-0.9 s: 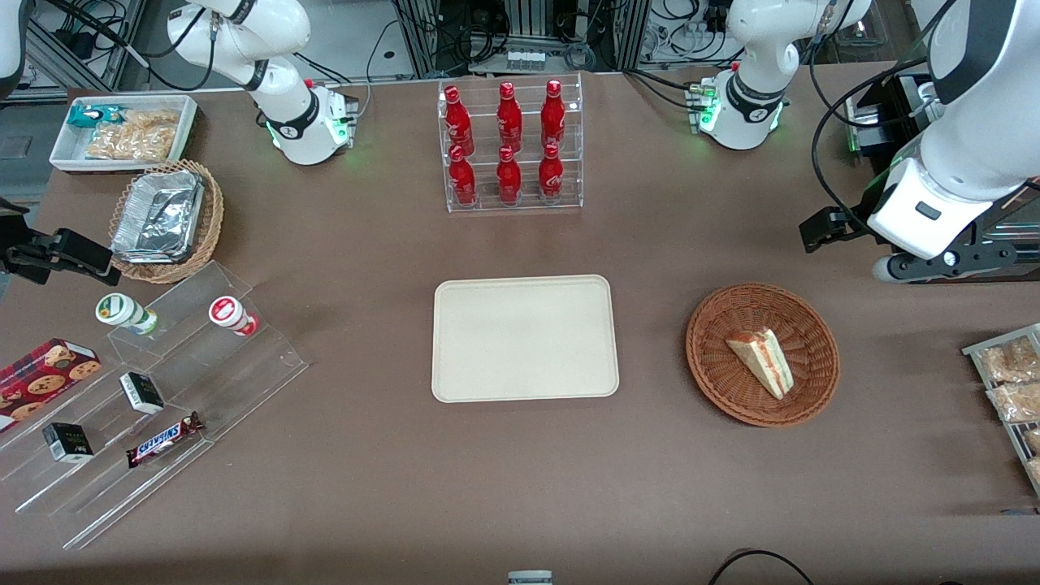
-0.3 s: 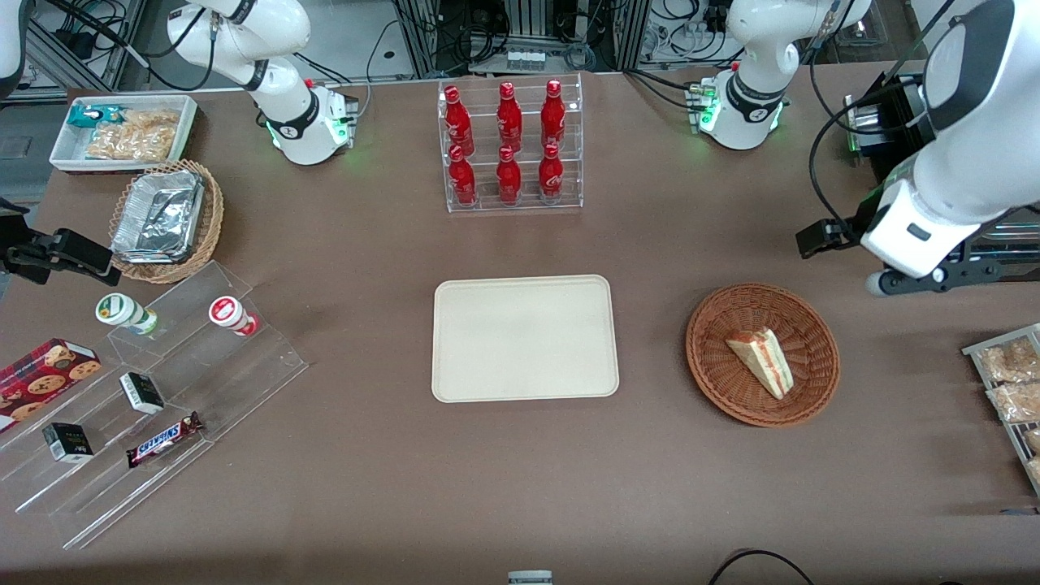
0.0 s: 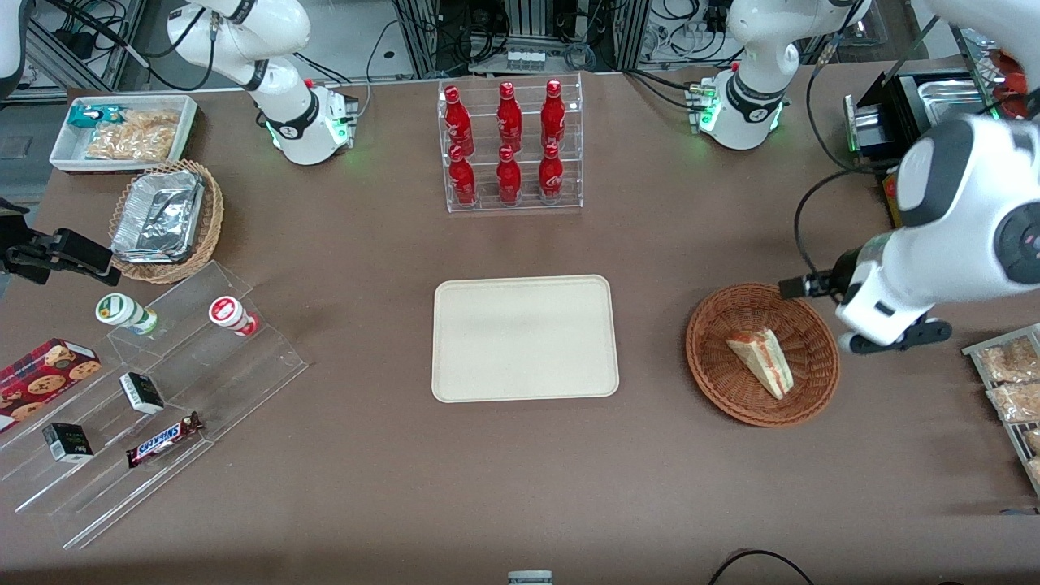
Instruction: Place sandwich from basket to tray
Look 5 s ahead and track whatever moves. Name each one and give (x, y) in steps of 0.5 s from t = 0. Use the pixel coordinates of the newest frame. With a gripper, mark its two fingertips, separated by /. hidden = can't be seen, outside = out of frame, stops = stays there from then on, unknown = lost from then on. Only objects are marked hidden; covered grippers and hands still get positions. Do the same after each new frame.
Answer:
triangular sandwich: (762, 361) (762, 361) (762, 361) (761, 362) (756, 367) (693, 360) (601, 352) (539, 348) (528, 349) stops
gripper: (786, 291)/(840, 281) (755, 339)/(797, 318) (743, 352)/(780, 331) (743, 351)/(765, 338) (753, 354)/(761, 350) (673, 329)/(683, 327) (561, 319)/(569, 319) (531, 327)/(545, 327) (521, 339)/(566, 340) (619, 354)/(674, 343) (782, 301)/(846, 293)

